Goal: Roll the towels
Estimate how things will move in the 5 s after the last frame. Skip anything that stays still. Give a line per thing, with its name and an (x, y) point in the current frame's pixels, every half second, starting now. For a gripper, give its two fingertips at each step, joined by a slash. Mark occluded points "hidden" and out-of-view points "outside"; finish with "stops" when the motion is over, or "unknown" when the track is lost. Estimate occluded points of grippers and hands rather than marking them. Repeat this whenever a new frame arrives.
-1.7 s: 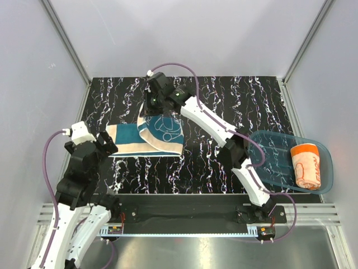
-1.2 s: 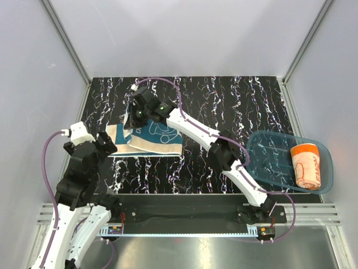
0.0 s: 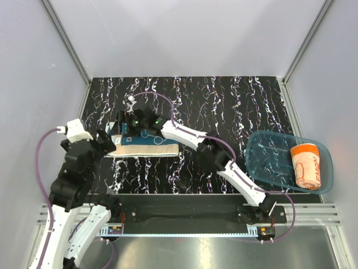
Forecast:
teal and cream towel: (142, 139) (142, 139) (142, 139) (142, 139) (142, 139) (142, 139) (151, 140) (174, 137) (180, 137) stops
robot's left gripper: (87, 143)/(109, 135) (105, 85)/(115, 79) (116, 72)/(124, 65) (104, 72)/(109, 65) (106, 69)/(109, 62) (108, 71)/(112, 63) (124, 103)/(142, 97) (141, 137)/(156, 133) (146, 145)/(157, 142) (147, 145)/(152, 143) (147, 141)/(148, 141)
robot's right gripper: (111, 134)/(124, 135) (164, 96)/(178, 100) (172, 118)/(187, 121) (171, 118)/(184, 122) (169, 119)/(182, 123) (170, 126)/(175, 128) (185, 130)/(185, 130) (210, 127)/(210, 127) (212, 129)/(212, 129) stops

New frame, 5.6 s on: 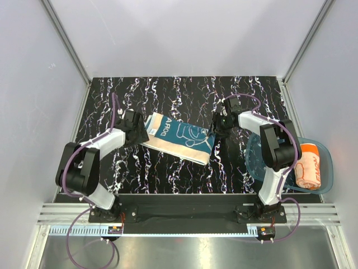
teal and cream towel: (178, 138) (178, 139) (177, 139) (177, 139) (176, 139) (178, 139) (178, 139) (175, 139) (170, 140) stops
robot's left gripper: (132, 144)/(145, 140) (142, 126)/(158, 125) (199, 142)/(213, 151) (203, 150)/(216, 159) (207, 157)/(208, 157) (207, 155)/(207, 155) (200, 153)/(200, 153) (192, 154)/(192, 154) (187, 158)/(187, 158) (185, 158)/(185, 158) (180, 160)/(183, 156)
robot's right gripper: (208, 135)/(216, 137) (210, 129)/(223, 132) (230, 122)/(243, 127) (234, 128)/(248, 133) (234, 128)/(247, 133) (222, 131)/(234, 136) (213, 134)/(222, 139) (207, 134)/(210, 137) (200, 138)/(202, 139) (196, 141)/(197, 142) (195, 139)/(195, 140)

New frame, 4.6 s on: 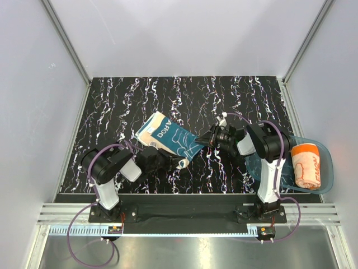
teal and cream towel: (168, 140) (167, 140) (167, 140) (167, 140) (167, 140) (168, 141) (171, 143) (174, 145) (175, 146) (173, 147) (172, 148)
robot's left gripper: (184, 159)/(185, 158) (175, 159)/(180, 156) (184, 147)/(193, 151) (185, 151)/(195, 159) (183, 154)/(190, 159) (187, 156)/(188, 156) (193, 161)/(193, 161) (188, 158)/(188, 158) (189, 157)/(189, 157) (188, 157)/(188, 156) (179, 152)/(187, 149)
robot's right gripper: (195, 140)/(196, 141) (194, 139)/(195, 140) (192, 140)/(193, 141) (192, 140)/(193, 141) (192, 140)/(192, 141) (191, 131)/(196, 135) (216, 106)/(227, 112) (207, 140)/(217, 145) (194, 150)/(203, 155) (190, 150)/(193, 152) (190, 151)/(191, 152)

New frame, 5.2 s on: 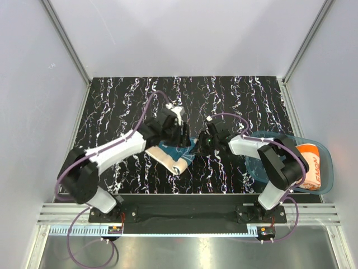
teal and cream towel: (172, 149) (172, 149) (172, 150) (173, 150) (178, 152) (176, 153) (175, 155) stops
robot's left gripper: (179, 143)/(191, 145) (185, 156)/(195, 164) (186, 163)/(194, 171) (189, 166)/(190, 167) (188, 165)/(190, 166) (187, 161)/(189, 160) (184, 164)/(185, 163) (182, 162)/(183, 161) (182, 163)/(183, 162) (178, 160)/(181, 158) (181, 155)/(186, 157)
robot's right gripper: (191, 153)/(192, 153) (194, 156)/(195, 156) (195, 157)/(196, 158) (196, 157)/(197, 157) (203, 133)/(216, 138) (205, 138)/(215, 143) (191, 150)/(199, 154) (187, 152)/(195, 156) (186, 152)/(190, 154) (186, 152)/(188, 152) (188, 154)/(190, 155)

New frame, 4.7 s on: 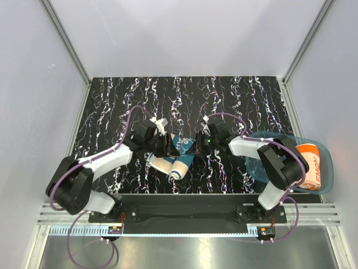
teal and cream towel: (173, 155) (176, 156) (177, 155) (177, 154) (178, 153) (182, 152) (182, 153) (181, 151) (180, 148) stops
robot's left gripper: (174, 155)/(180, 155) (185, 160)/(190, 163) (184, 166)/(194, 172) (181, 163)/(193, 171) (183, 164)/(187, 166) (186, 164)/(189, 166) (186, 166)/(188, 167) (187, 158)/(188, 158) (186, 156)/(187, 155) (184, 154)/(185, 153) (169, 142)/(184, 146)
robot's right gripper: (187, 154)/(189, 154) (189, 155)/(191, 155) (190, 156)/(192, 156) (189, 155)/(192, 155) (189, 154)/(191, 155) (192, 151)/(207, 153) (214, 135)/(232, 139) (201, 145)/(214, 150) (189, 150)/(202, 154) (188, 148)/(191, 150) (188, 148)/(191, 149)

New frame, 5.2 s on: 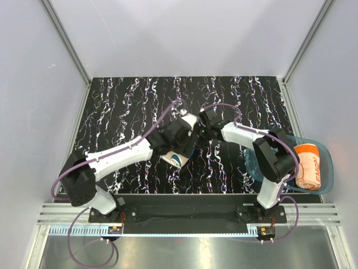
teal and cream towel: (180, 147) (182, 147) (184, 146) (187, 145) (185, 144) (182, 143) (180, 142) (179, 141) (198, 130) (224, 117) (242, 108)
robot's left gripper: (175, 142)/(190, 150) (179, 149)/(194, 159) (184, 157)/(188, 160) (186, 155)/(188, 156) (185, 152)/(188, 152) (180, 152)/(181, 151) (177, 152)/(178, 150) (177, 150)/(178, 148) (176, 149)/(177, 146) (170, 144)/(176, 138) (163, 152)/(171, 148)
robot's right gripper: (188, 147)/(191, 148) (190, 149)/(193, 150) (191, 150)/(194, 151) (192, 141)/(206, 145) (208, 121)/(221, 128) (193, 137)/(204, 144) (181, 142)/(191, 147) (176, 139)/(186, 143) (178, 138)/(180, 139) (187, 124)/(190, 125) (255, 120)/(260, 122)

